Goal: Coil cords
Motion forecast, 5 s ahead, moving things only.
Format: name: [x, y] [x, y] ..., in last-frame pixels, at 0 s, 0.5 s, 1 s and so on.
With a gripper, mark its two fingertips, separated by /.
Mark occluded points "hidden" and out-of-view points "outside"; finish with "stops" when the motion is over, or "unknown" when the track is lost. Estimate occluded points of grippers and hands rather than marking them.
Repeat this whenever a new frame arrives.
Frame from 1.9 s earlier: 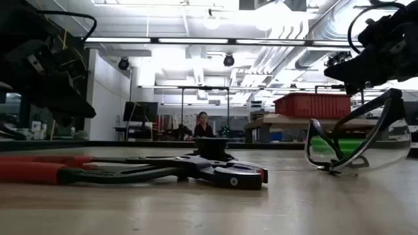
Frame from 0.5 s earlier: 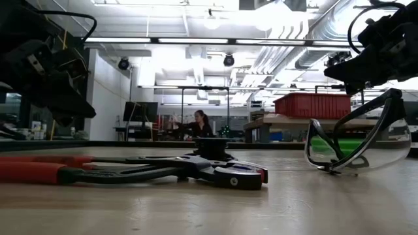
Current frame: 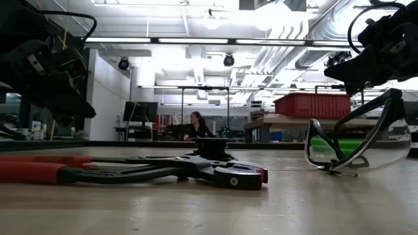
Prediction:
black cable spool: [211, 150] [211, 150] [211, 150] [211, 150] [211, 150] [211, 150] [211, 150] [211, 150] [216, 150] [221, 149] hidden
black cord: [211, 153] [211, 153] [211, 153] [211, 153] [211, 153] [211, 153] [211, 153] [211, 153] [215, 153] [215, 148] [201, 122]
robot's left gripper: [95, 117]/[94, 115] [95, 117]/[94, 115] [99, 112]/[98, 110] outside outside [165, 8]/[165, 8] [149, 57]/[149, 54] [176, 125]/[187, 102] [201, 153]/[223, 129] [213, 151]/[215, 148] [213, 40]/[213, 39]
robot's right gripper: [324, 81]/[324, 81] [324, 81]/[324, 81] [324, 81]/[324, 81] [324, 81]/[324, 81] [322, 79]/[322, 79] [310, 8]/[310, 8] [287, 69]/[288, 72] [350, 123]/[349, 131] [346, 117]/[339, 124] [342, 113]/[336, 120] [302, 51]/[302, 59]

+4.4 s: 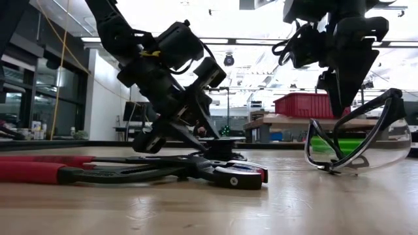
black cord: [217, 153] [204, 127] [190, 101] [176, 76] [182, 49] [191, 47] hidden hidden [226, 42] [199, 39] [203, 25]
robot's left gripper: [206, 156]/[215, 147] [217, 74]/[217, 73] outside outside outside outside outside outside outside outside outside
robot's right gripper: [344, 116]/[337, 123] [317, 66]/[316, 73] outside/[239, 13] [210, 1]/[214, 17] [207, 1]/[209, 15] [191, 0]/[196, 15] [198, 5]/[198, 6] outside outside outside outside

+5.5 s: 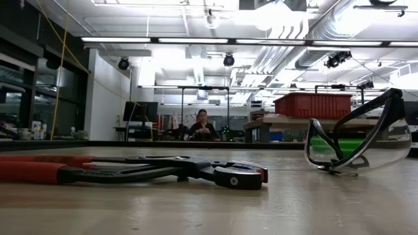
black cable spool: hidden hidden hidden hidden [208, 87] [258, 128] [286, 139] [268, 139] [252, 138] [256, 138] [256, 138]
black cord: [206, 12] [258, 25] [262, 59] [281, 65] [292, 64] [282, 73] [291, 65] [271, 105] [248, 149] [251, 148] [251, 148]
clear safety glasses with black frame: [359, 136] [359, 136] [359, 136] [359, 136] [359, 136] [359, 136] [359, 136] [358, 133] [349, 135] [332, 139] [338, 140]
robot's left gripper: outside outside outside outside [162, 18]/[166, 5] [153, 56]/[156, 47] [177, 92]/[182, 81] [180, 115]/[186, 106] [144, 134]/[148, 129] [194, 106]/[198, 99] [237, 123]/[244, 116]

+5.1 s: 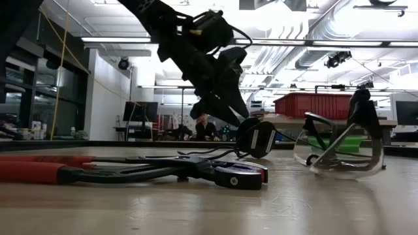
black cable spool: [256, 138] [260, 134] [249, 97] [205, 33] [197, 5] [198, 3] [202, 11] hidden hidden hidden hidden
black cord: [251, 148] [249, 149] [237, 126] [211, 80] [207, 66] [198, 63] [186, 53] [195, 34] [208, 59] [221, 84] [231, 106]
robot's left gripper: [237, 124]/[245, 117] [242, 134]/[248, 129] [237, 100]/[238, 100] [195, 18]/[195, 18] outside outside [195, 7]/[195, 7] outside outside outside outside
robot's right gripper: outside outside outside outside [223, 3]/[228, 9] [219, 2]/[219, 2] outside outside outside outside outside

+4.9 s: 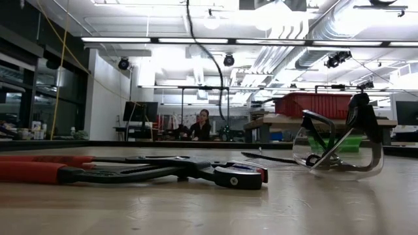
black cord: [232, 104] [229, 110] [226, 115] [223, 121] [223, 121] [223, 121] [223, 121] [222, 121] [223, 120] [226, 117] [240, 106]

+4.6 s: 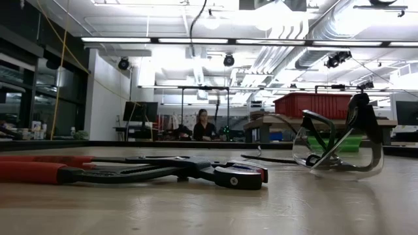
black cord: [229, 114] [243, 104] [258, 93] [268, 83] [263, 75] [258, 78] [260, 83] [261, 87] [257, 86] [251, 83] [242, 83]

